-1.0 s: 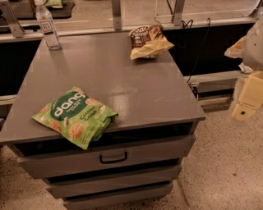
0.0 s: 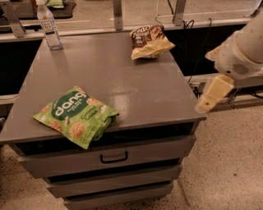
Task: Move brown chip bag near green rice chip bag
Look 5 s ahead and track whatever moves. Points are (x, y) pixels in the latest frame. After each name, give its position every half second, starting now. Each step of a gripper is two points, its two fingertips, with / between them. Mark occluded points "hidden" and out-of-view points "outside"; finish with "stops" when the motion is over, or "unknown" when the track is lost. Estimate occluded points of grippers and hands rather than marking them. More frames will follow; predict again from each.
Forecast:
brown chip bag: (149, 42) (149, 42) (149, 42) (149, 42) (149, 42) (149, 42) (149, 42) (149, 42) (149, 41) (150, 39) (148, 36)
robot gripper: (199, 110)/(206, 56) (189, 102)/(199, 51) (179, 94)/(191, 46) (172, 83)/(190, 39) (161, 67)/(186, 27) (153, 62)/(177, 28) (144, 57)/(168, 28) (139, 55)/(160, 31) (137, 54)/(155, 34) (144, 46)/(150, 39) (150, 38)/(152, 34)

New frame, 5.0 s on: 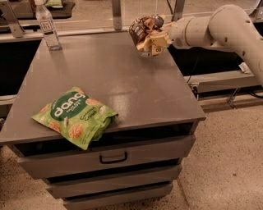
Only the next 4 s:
brown chip bag: (148, 36) (145, 31) (135, 39) (123, 50) (112, 64) (110, 70) (108, 77) (108, 80) (110, 81)
robot gripper: (150, 38)/(152, 34) (151, 34)/(154, 30) (145, 40)/(148, 37) (137, 50)/(139, 46) (127, 62)/(129, 57) (126, 70)/(128, 64) (125, 77)/(126, 70) (134, 86)/(127, 57) (145, 91)/(135, 40)

